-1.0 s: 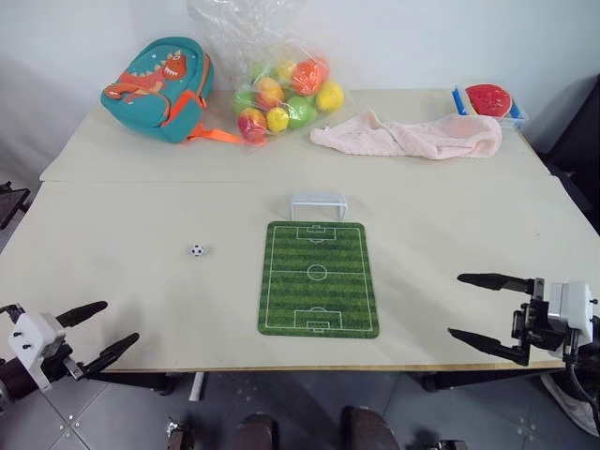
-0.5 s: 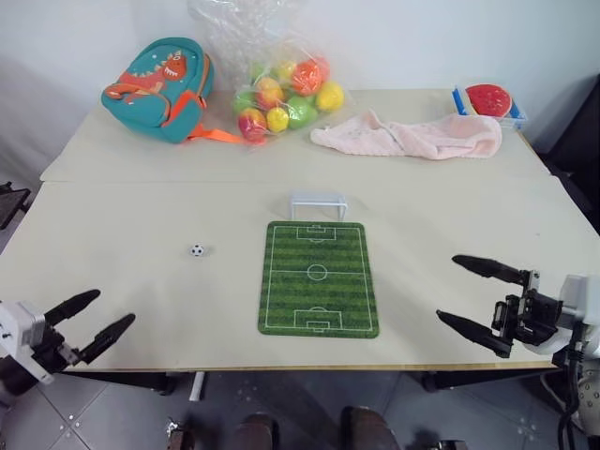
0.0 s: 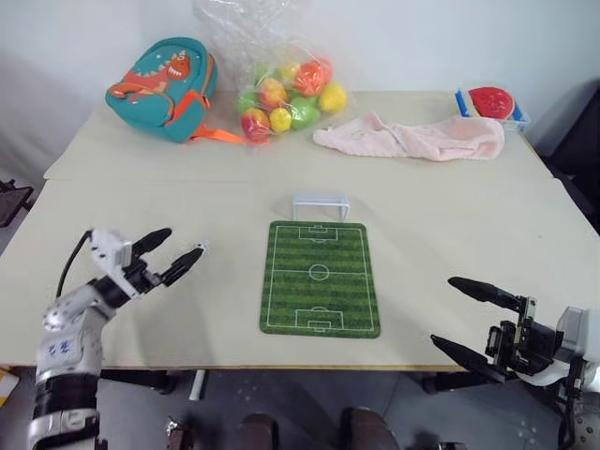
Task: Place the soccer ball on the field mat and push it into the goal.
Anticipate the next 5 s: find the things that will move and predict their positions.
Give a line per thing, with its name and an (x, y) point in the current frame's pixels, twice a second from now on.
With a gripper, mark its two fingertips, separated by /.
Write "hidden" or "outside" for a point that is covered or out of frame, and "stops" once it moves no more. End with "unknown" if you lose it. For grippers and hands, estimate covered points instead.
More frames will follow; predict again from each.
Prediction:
small soccer ball: (201, 249) (199, 249) (202, 247) (271, 287) (324, 320) (326, 319) (326, 323) (326, 321) (326, 321) (326, 321) (329, 298)
left gripper: (172, 231)/(202, 249) (190, 238)/(216, 259) (201, 240)/(211, 247) (276, 280)/(278, 294) (330, 310)/(332, 327) (332, 310)/(335, 326) (337, 307)/(338, 337) (335, 277)/(337, 310) (292, 350)/(292, 357) (323, 362)/(324, 368) (334, 308)/(335, 314)
right gripper: (448, 280)/(431, 337) (448, 283)/(430, 338) (441, 281)/(423, 335) (470, 296)/(463, 357) (487, 307)/(484, 368) (473, 314)/(472, 376) (480, 322)/(475, 380) (474, 330)/(472, 390) (475, 310)/(468, 365) (477, 316)/(473, 369) (474, 312)/(462, 363)

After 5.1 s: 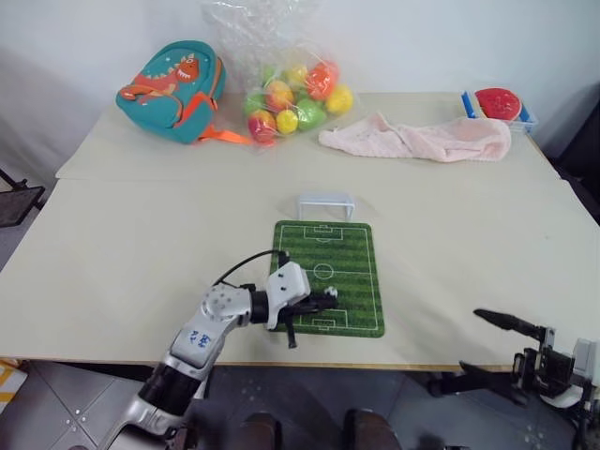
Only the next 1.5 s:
small soccer ball: (330, 293) (339, 252) (342, 225) (339, 212)
left gripper: (337, 297)/(337, 303) (278, 270)/(280, 275) (217, 262)/(220, 267) (185, 267)/(188, 272)
right gripper: (473, 311)/(459, 362) (475, 281)/(448, 325) (468, 259)/(441, 303) (465, 248)/(439, 293)

